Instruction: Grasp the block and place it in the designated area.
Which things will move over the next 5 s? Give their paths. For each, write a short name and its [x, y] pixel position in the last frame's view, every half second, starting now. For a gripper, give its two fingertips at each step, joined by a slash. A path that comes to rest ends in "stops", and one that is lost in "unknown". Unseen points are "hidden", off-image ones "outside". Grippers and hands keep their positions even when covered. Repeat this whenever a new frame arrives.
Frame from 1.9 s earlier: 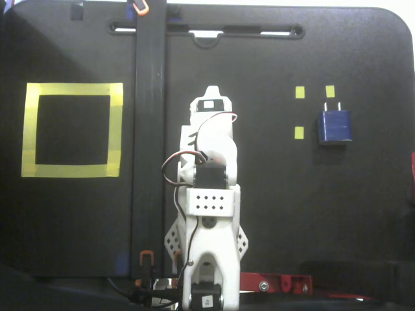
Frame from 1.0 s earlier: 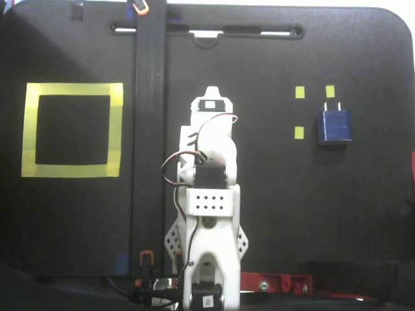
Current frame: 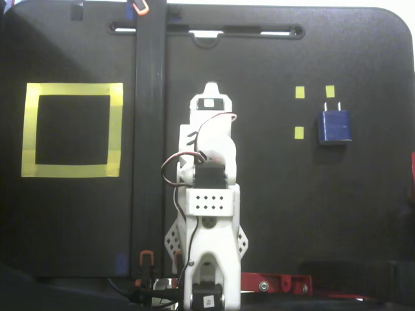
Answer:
gripper: [212, 84]/[212, 84] [213, 53]/[213, 53] [213, 30]/[213, 30] [217, 27]/[217, 27] [277, 42]/[277, 42] [343, 83]/[343, 83] [362, 103]/[362, 103] [371, 85]/[371, 85] [383, 66]/[383, 66] [363, 81]/[363, 81] [350, 104]/[350, 104]

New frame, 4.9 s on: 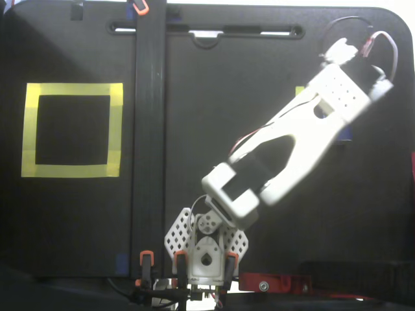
gripper: [349, 102]/[349, 102] [352, 111]/[352, 111] [359, 112]/[359, 112] [360, 110]/[360, 110] [357, 110]/[357, 110] [362, 108]/[336, 109] [371, 109]/[322, 110] [370, 116]/[323, 118] [366, 120]/[317, 123] [362, 123]/[308, 127] [357, 124]/[305, 128]

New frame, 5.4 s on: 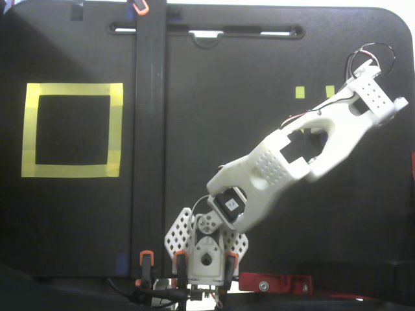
blue wall charger: [335, 126] [335, 126] [341, 121] hidden hidden hidden hidden [230, 50] hidden hidden [85, 102]
gripper: [356, 125]/[325, 127] [356, 125]/[326, 127] [363, 119]/[333, 120] [371, 109]/[339, 109] [372, 108]/[339, 107] [368, 104]/[334, 103] [329, 76]/[296, 73] [266, 51]/[234, 47] [199, 49]/[167, 45] [142, 64]/[109, 60] [110, 95]/[77, 93]

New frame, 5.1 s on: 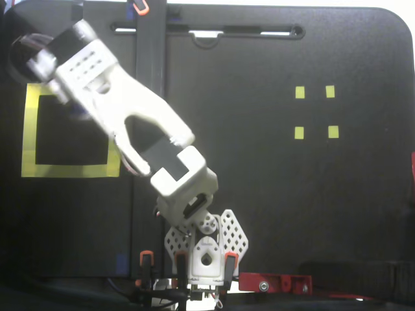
blue wall charger: [85, 102] [82, 109] [80, 117] [82, 126] stops
gripper: [106, 99]/[73, 97] [98, 108]/[65, 107] [99, 113]/[68, 113] [101, 126]/[71, 127] [102, 127]/[73, 128] [102, 126]/[64, 127] [103, 126]/[53, 128] [98, 119]/[45, 120] [95, 113]/[38, 114] [98, 112]/[58, 111] [97, 109]/[97, 109]

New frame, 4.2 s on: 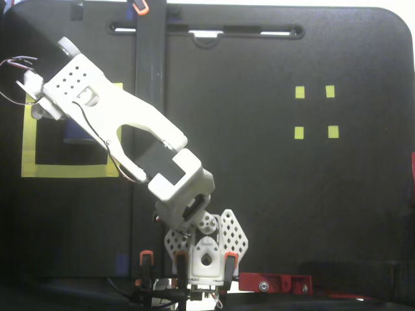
gripper: [96, 112]/[39, 113] [98, 112]/[83, 112] [94, 107]/[94, 107] [91, 99]/[91, 99] [97, 102]/[97, 102] [152, 66]/[152, 66] [213, 50]/[213, 50] [218, 23]/[218, 23] [223, 4]/[223, 4] [224, 21]/[224, 21] [222, 49]/[222, 49]

